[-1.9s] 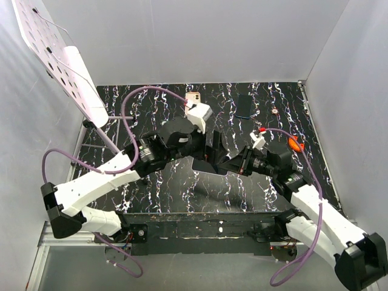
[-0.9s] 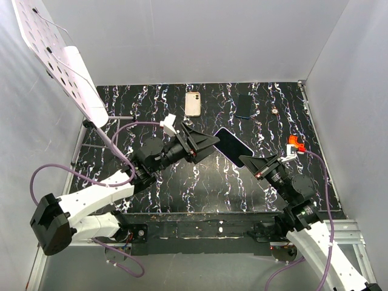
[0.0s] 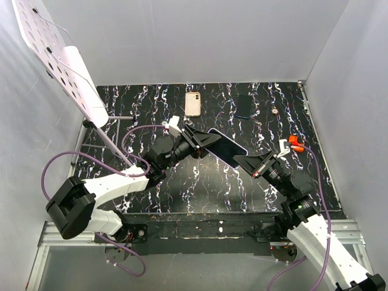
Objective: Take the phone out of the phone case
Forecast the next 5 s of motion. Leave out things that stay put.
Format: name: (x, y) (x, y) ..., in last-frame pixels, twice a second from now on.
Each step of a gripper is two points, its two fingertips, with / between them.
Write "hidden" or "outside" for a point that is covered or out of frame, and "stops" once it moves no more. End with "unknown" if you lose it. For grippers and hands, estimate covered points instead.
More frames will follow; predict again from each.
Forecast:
black smartphone: (226, 148) (223, 144) (218, 156) (216, 160) (216, 155) (217, 152) (218, 154) (218, 155) (217, 153) (214, 153) (214, 147)
lavender phone case: (226, 148) (223, 144) (218, 156) (216, 160) (216, 155) (217, 152) (218, 154) (218, 155) (217, 153) (214, 153) (214, 147)
robot's left gripper: (218, 142)/(220, 136) (217, 136)/(217, 135) (220, 146)/(220, 146) (219, 149)/(219, 149) (221, 144)/(221, 143) (224, 145)/(224, 145) (225, 148)/(225, 148) (225, 147)/(225, 147) (224, 146)/(224, 146) (222, 147)/(222, 147) (225, 142)/(224, 141)
robot's right gripper: (234, 156)/(234, 156) (227, 157)/(229, 159) (222, 177)/(222, 174) (220, 178)/(219, 175) (216, 172)/(216, 171) (216, 169)/(216, 169) (219, 175)/(219, 173) (221, 184)/(220, 180) (219, 182)/(219, 182) (216, 183)/(216, 183) (211, 172)/(211, 172)

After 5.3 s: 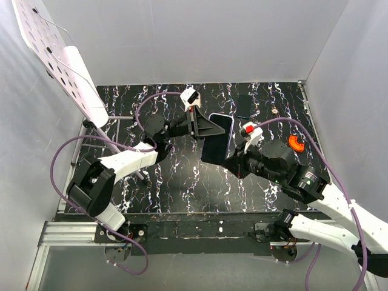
black smartphone: (218, 139) (220, 150) (212, 144) (209, 139) (210, 138) (209, 136) (209, 135) (210, 136) (212, 137) (217, 139) (225, 137)
lavender phone case: (218, 139) (220, 150) (212, 144) (209, 139) (210, 138) (209, 136) (209, 135) (210, 136) (212, 137) (217, 139) (225, 137)
robot's left gripper: (227, 133)/(226, 132) (231, 142)/(230, 141) (218, 133)/(218, 132) (215, 129)/(216, 129) (216, 128)/(217, 127) (216, 127)/(216, 126) (218, 128)/(218, 127) (217, 130)/(218, 129) (220, 128)/(220, 127) (226, 132)/(226, 131) (224, 146)/(228, 145)
robot's right gripper: (222, 161)/(222, 161) (228, 153)/(228, 152) (218, 170)/(219, 169) (215, 169)/(217, 167) (217, 163)/(219, 161) (217, 161)/(219, 159) (210, 157)/(212, 157) (211, 157)/(211, 157) (214, 154)/(213, 154) (215, 155)/(215, 155) (221, 153)/(221, 153)

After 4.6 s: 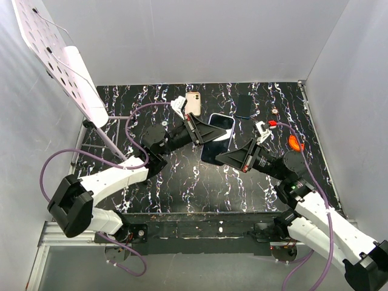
black smartphone: (218, 139) (227, 136) (232, 135) (234, 134) (234, 134) (234, 133) (232, 135) (237, 140) (244, 143) (253, 145) (253, 145)
lavender phone case: (218, 139) (227, 136) (232, 135) (234, 134) (234, 134) (234, 133) (230, 133) (212, 133) (211, 117) (213, 103) (209, 103)
robot's left gripper: (227, 132)/(227, 132) (221, 147)/(225, 147) (216, 153)/(218, 155) (218, 155)/(220, 156) (219, 155)/(222, 156) (222, 153)/(224, 153) (220, 151)/(221, 151) (202, 145)/(204, 144) (207, 132)/(208, 130) (213, 115)/(213, 113) (208, 114)/(208, 112)
robot's right gripper: (216, 156)/(216, 156) (223, 153)/(223, 153) (228, 151)/(228, 151) (229, 150)/(229, 150) (229, 149)/(229, 149) (229, 147)/(229, 147) (228, 150)/(228, 150) (231, 156)/(231, 156) (239, 158)/(239, 158) (247, 161)/(247, 161) (247, 161)/(247, 161)

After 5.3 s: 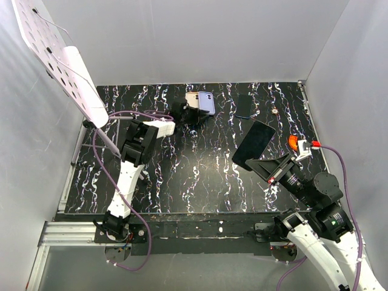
black smartphone: (253, 145) (253, 145) (252, 145) (252, 145) (257, 137) (268, 118) (268, 108) (264, 108) (260, 110) stops
robot's left gripper: (207, 115)/(208, 112) (207, 117)/(207, 115) (211, 116)/(211, 115) (211, 116)/(213, 109) (215, 122)/(219, 112) (224, 158)/(232, 151) (198, 171)/(208, 173) (183, 169)/(196, 176) (176, 165)/(191, 172) (176, 164)/(191, 170) (174, 160)/(191, 165)
robot's right gripper: (246, 161)/(246, 161) (246, 161)/(246, 161) (246, 160)/(246, 160) (246, 160)/(246, 160) (247, 153)/(247, 153) (268, 133)/(268, 133) (265, 115)/(265, 115) (261, 113)/(261, 113) (259, 115)/(259, 115) (258, 111)/(265, 119) (256, 121)/(271, 128)

